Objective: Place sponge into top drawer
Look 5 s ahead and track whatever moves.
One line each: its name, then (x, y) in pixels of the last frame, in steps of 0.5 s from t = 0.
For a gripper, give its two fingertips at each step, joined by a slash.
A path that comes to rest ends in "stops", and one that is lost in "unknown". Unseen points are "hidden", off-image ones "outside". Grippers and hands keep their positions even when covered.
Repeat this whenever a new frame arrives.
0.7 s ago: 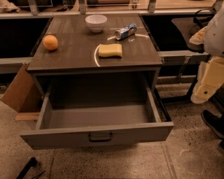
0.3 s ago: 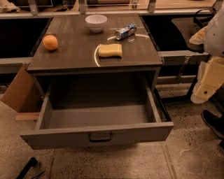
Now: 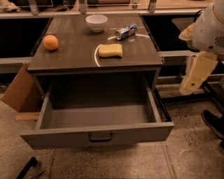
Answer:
robot gripper: (183, 92)/(180, 37) (160, 80)/(159, 33) (151, 76)/(152, 33) (146, 74)/(150, 33) (133, 71)/(142, 34) (121, 69)/(135, 35) (117, 68)/(131, 35) (112, 67)/(127, 34) (109, 64)/(124, 35) (106, 62)/(120, 35) (102, 62)/(115, 36)

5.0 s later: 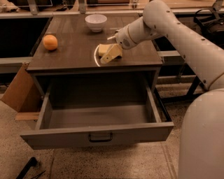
yellow sponge: (110, 50) (111, 50) (111, 51) (111, 52) (111, 56) (111, 61) (112, 70) (112, 80) (110, 87) (110, 91) (111, 94)
robot gripper: (102, 62)/(115, 36) (104, 60)/(113, 40) (105, 58)/(111, 43) (106, 58)/(109, 47) (105, 63)/(109, 50) (105, 69)/(109, 54) (106, 78)/(110, 63) (105, 89)/(110, 73) (103, 95)/(109, 80) (104, 98)/(110, 83) (105, 101)/(112, 87)

